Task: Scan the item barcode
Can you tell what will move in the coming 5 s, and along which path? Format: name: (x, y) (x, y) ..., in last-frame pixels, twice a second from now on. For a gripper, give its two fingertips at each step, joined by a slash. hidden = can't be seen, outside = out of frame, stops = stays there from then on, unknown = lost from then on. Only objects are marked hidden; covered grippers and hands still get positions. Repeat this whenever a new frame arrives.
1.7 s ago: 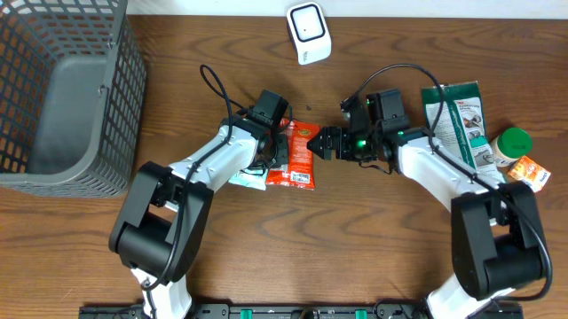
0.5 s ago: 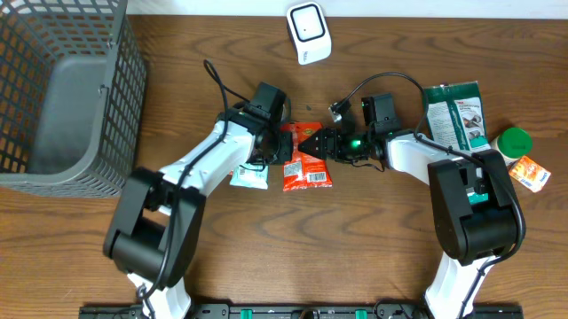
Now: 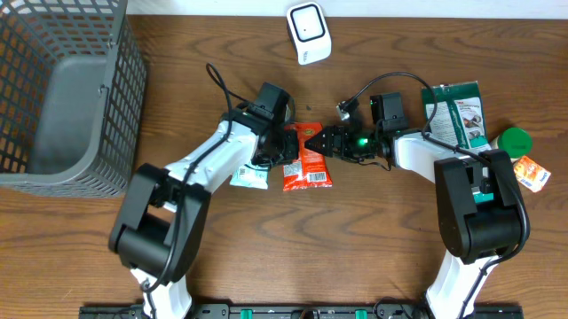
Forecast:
red snack pouch: (305, 156) (307, 156) (308, 156) (308, 156) (308, 157) (307, 158) (311, 152) (316, 146) (322, 140) (325, 136) (320, 138)
robot's left gripper: (289, 157)/(293, 156) (291, 164)/(298, 164) (285, 166)/(292, 166) (285, 166)/(292, 166) (283, 168)/(291, 168) (274, 149)/(297, 151) (278, 159)/(304, 163) (287, 156)/(311, 162) (301, 151)/(323, 158) (304, 148)/(326, 156) (316, 143)/(325, 147)
robot's right gripper: (307, 145)/(324, 150) (309, 147)/(324, 153) (308, 148)/(321, 153) (306, 151)/(317, 155) (307, 153)/(314, 155) (308, 154)/(311, 155) (312, 146)/(313, 146) (327, 139)/(327, 139) (327, 138)/(326, 138) (330, 128)/(330, 128) (324, 131)/(323, 131)

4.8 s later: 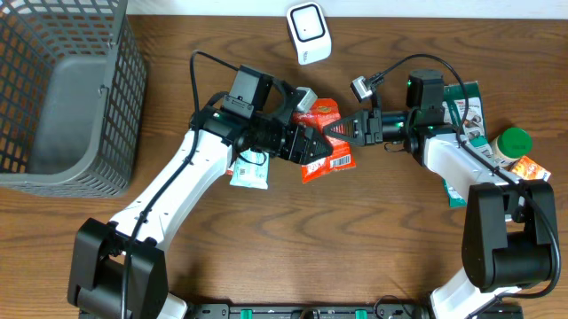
red snack pouch: (323, 139) (316, 136) (309, 133) (304, 132) (300, 132) (294, 133) (257, 99) (261, 78) hidden hidden hidden
robot's left gripper: (312, 143)/(332, 151) (320, 144)/(323, 146) (307, 136)/(309, 136) (303, 133)/(310, 133) (304, 131)/(309, 131) (296, 135)/(298, 135) (258, 96)/(260, 96) (264, 69)/(267, 69) (284, 23)/(287, 25) (316, 7)/(317, 9) outside
robot's right gripper: (324, 131)/(324, 131) (325, 128)/(323, 130) (332, 135)/(330, 137) (314, 147)/(314, 147) (310, 151)/(310, 151) (326, 141)/(325, 142) (367, 155)/(385, 158) (397, 158)/(442, 166) stops

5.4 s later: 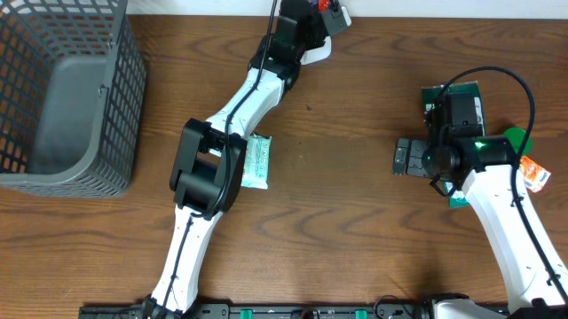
red snack pouch: (321, 9) (328, 14) (329, 21) (329, 22) (325, 13) (344, 44) (377, 102) (391, 116) (421, 124) (438, 140) (452, 158)
robot's left gripper: (314, 0)/(315, 3) (323, 9)/(323, 11) (323, 21)/(323, 23) (323, 24)/(324, 26) outside/(323, 1) (347, 38)/(350, 38) (386, 110)/(388, 109) (399, 119)/(401, 119) (427, 120)/(429, 120) (479, 142)/(482, 143) (462, 146)/(480, 153)
robot's right gripper: (399, 158)/(444, 165) (399, 158)/(444, 166) (399, 158)/(444, 166) (399, 158)/(444, 166) (399, 158)/(444, 166) (399, 158)/(444, 166) (399, 158)/(444, 166) (398, 153)/(443, 161) (446, 122)/(498, 136) (448, 131)/(500, 144) (448, 130)/(500, 143)

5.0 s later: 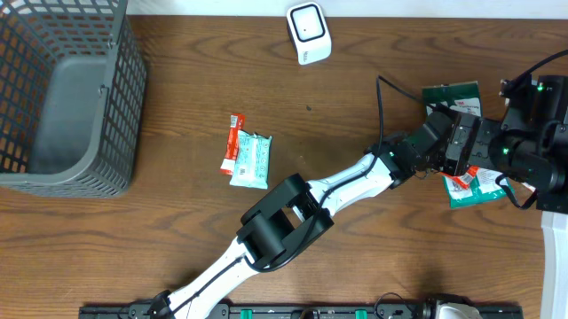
red snack pouch: (452, 158) (443, 159) (438, 159) stops
light teal wipes packet: (251, 160) (251, 160) (251, 160) (251, 160) (251, 160) (251, 160) (251, 160) (251, 160) (251, 160) (261, 162) (277, 165)
robot's left gripper: (462, 146)/(480, 153) (445, 149)/(472, 166) (408, 133)/(438, 149) (305, 130)/(327, 134) (230, 110)/(245, 112) (206, 118)/(208, 118) (225, 138)/(226, 138) (234, 159)/(235, 159) (236, 157)/(237, 157) (244, 161)/(246, 161) (240, 145)/(246, 146)
robot's right gripper: (448, 130)/(500, 143) (447, 130)/(500, 144) (446, 131)/(498, 144) (429, 136)/(477, 148) (371, 150)/(410, 155) (283, 155)/(320, 150) (271, 152)/(295, 151) (262, 157)/(279, 156) (261, 158)/(272, 157) (261, 158)/(266, 157) (279, 162)/(279, 162)

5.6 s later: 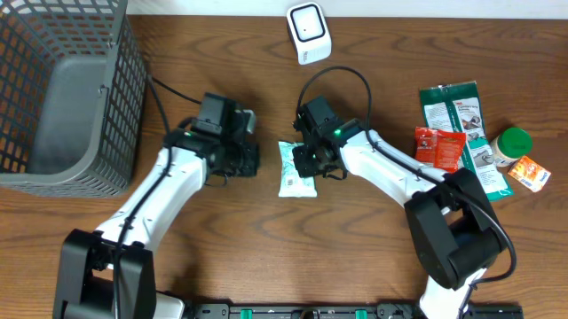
light teal wipes packet: (297, 169) (297, 170) (297, 170) (296, 170) (296, 170) (299, 167) (311, 152) (331, 131) (323, 64) hidden (291, 9)
robot's left gripper: (251, 162)/(257, 163) (280, 153)/(286, 154) (282, 169)/(288, 170) (278, 172)/(284, 173) (278, 172)/(284, 173) (258, 148)/(267, 149) (163, 157)/(187, 151) (142, 165)/(177, 153) stops
robot's right gripper: (299, 167)/(306, 165) (309, 159)/(326, 159) (306, 161)/(318, 162) (300, 164)/(309, 164) (297, 169)/(300, 169) (300, 169)/(300, 169) (316, 151)/(316, 151) (335, 134)/(335, 134) (341, 69)/(341, 69) (304, 35)/(304, 35) (284, 2)/(284, 2)

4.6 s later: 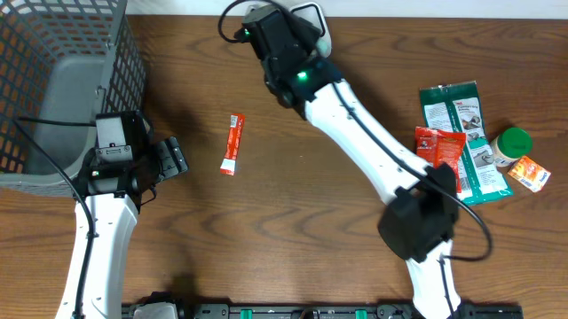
light teal wipes packet: hidden (291, 9) (304, 13) (296, 22) (295, 19) (295, 18) (294, 22) (295, 23) hidden hidden (424, 139)
robot's right gripper: (299, 27)/(299, 27) (286, 0)/(286, 0) (302, 7)/(302, 7) (298, 23)/(298, 23) (295, 4)/(295, 4) (294, 19)/(294, 19) (294, 27)/(294, 27) (294, 24)/(294, 24) outside (375, 94)/(375, 94) (441, 135)/(441, 135)

